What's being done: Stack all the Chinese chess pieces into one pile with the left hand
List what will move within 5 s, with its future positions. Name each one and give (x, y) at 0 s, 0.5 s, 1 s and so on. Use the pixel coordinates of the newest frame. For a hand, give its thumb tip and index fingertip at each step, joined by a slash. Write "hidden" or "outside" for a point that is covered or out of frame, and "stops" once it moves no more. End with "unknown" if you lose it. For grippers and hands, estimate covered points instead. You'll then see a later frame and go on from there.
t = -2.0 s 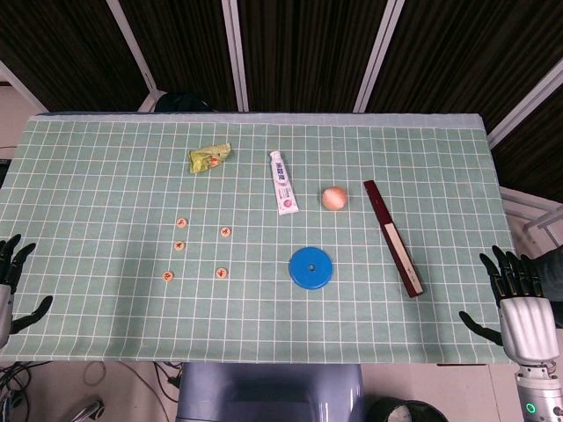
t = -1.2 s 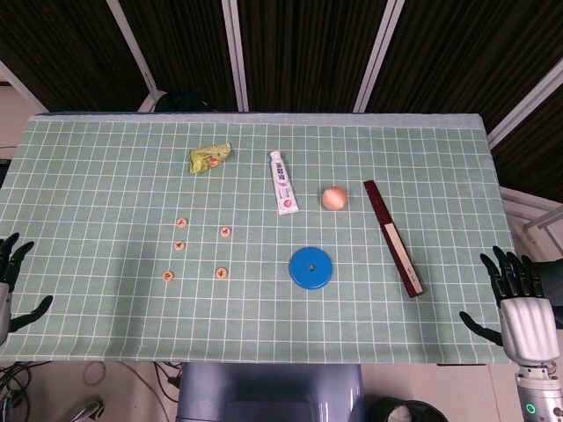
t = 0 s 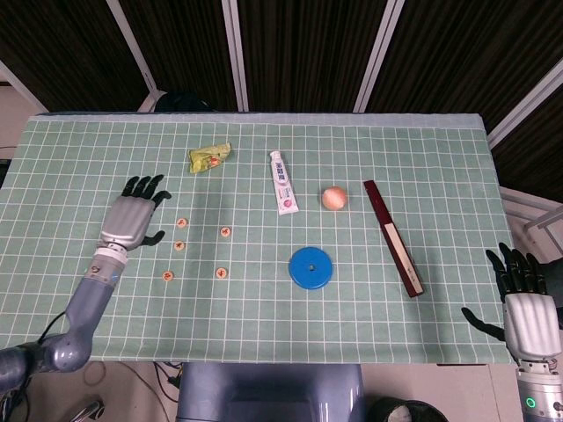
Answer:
round wooden chess piece: (225, 231) (225, 231) (225, 231) (225, 231) hidden hidden (186, 226) (165, 242) (169, 243) (176, 243) (179, 244)
left robot hand: (163, 232)/(170, 196) (204, 233)/(210, 207) (220, 239)/(227, 217) (221, 239)/(228, 222) (222, 239)/(229, 225) (223, 237)/(229, 225) (183, 234)/(190, 218) (164, 249)/(171, 234) (167, 250)/(174, 235) (172, 250)/(180, 235) (175, 251)/(183, 237)
right robot hand: (463, 309)/(486, 251) (465, 307)/(492, 249) (467, 305)/(495, 247) (468, 304)/(497, 246) (469, 304)/(498, 246) (470, 303)/(500, 246) (469, 304)/(498, 246) (471, 303)/(501, 246) stops

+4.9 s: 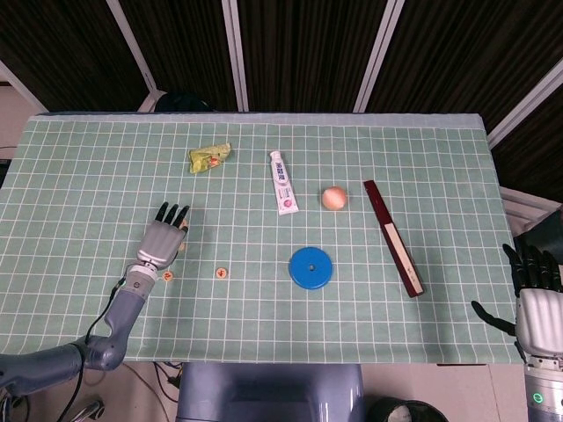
round wooden chess piece: (221, 273) (221, 273) (221, 273) (221, 273) (221, 273) (221, 273) (221, 273) (221, 273) (223, 273) (223, 272) (196, 254)
left robot hand: (175, 251)/(183, 237) (175, 251)/(184, 237) (176, 251)/(185, 237) (175, 251)/(184, 237) (188, 254)/(198, 232) (206, 278)/(219, 256) (214, 281)/(227, 264) (216, 280)/(228, 266) (219, 280)/(229, 267) (219, 278)/(228, 266) (192, 261)/(201, 245)

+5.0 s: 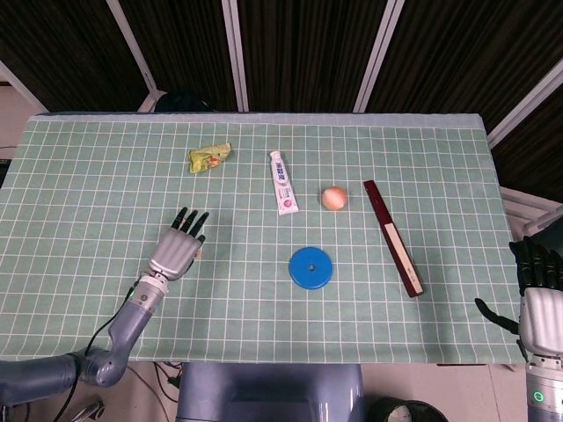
round wooden chess piece: (196, 254) (173, 242) stops
left robot hand: (192, 261)/(201, 245) (171, 249)/(178, 233) (172, 250)/(179, 234) (175, 251)/(183, 235) (173, 250)/(181, 234) (173, 250)/(181, 234) (173, 251)/(181, 236) (171, 249)/(178, 230) (161, 270)/(170, 247) (163, 256)/(169, 232) (165, 232)/(171, 209)

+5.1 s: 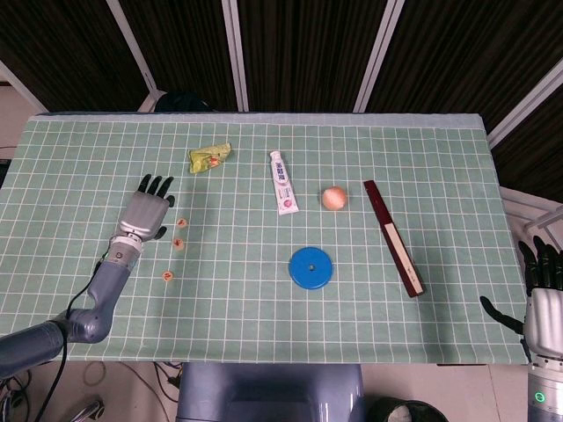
left robot hand: (165, 228)/(172, 205) (172, 229)/(178, 206) (179, 230)/(186, 211) (180, 230)/(188, 215) (179, 229)/(186, 215) (177, 224)/(185, 208) (162, 244)/(171, 228) (168, 251)/(178, 237) (175, 251)/(185, 237) stops

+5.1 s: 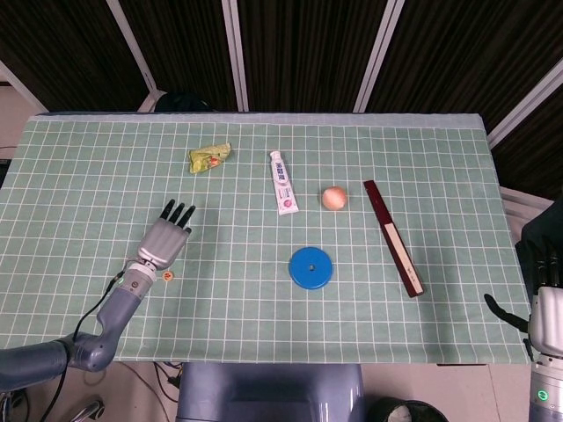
left robot hand: (175, 251)/(185, 237) (176, 251)/(186, 237) (177, 251)/(188, 235) (170, 257)/(183, 239) (154, 274)/(165, 252) (160, 279)/(171, 258) (166, 284)/(180, 258) (162, 287)/(178, 259) (165, 283)/(178, 260) stops

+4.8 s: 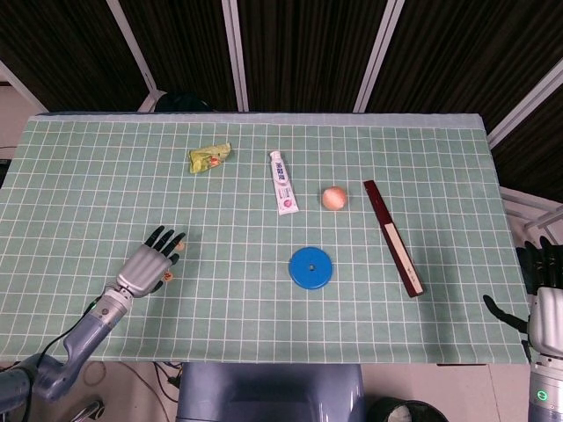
round wooden chess piece: (168, 276) (168, 276) (168, 276) (169, 274) (171, 274) (171, 273) (173, 268) (178, 256) (180, 248) (175, 245) (175, 243)
left robot hand: (162, 282)/(175, 262) (163, 282)/(176, 263) (164, 281)/(176, 263) (165, 281)/(177, 265) (166, 281)/(178, 266) (167, 280)/(178, 266) (169, 275)/(179, 261) (175, 263)/(184, 247) (177, 255)/(186, 239) (173, 252)/(181, 236) (172, 250)/(181, 234)

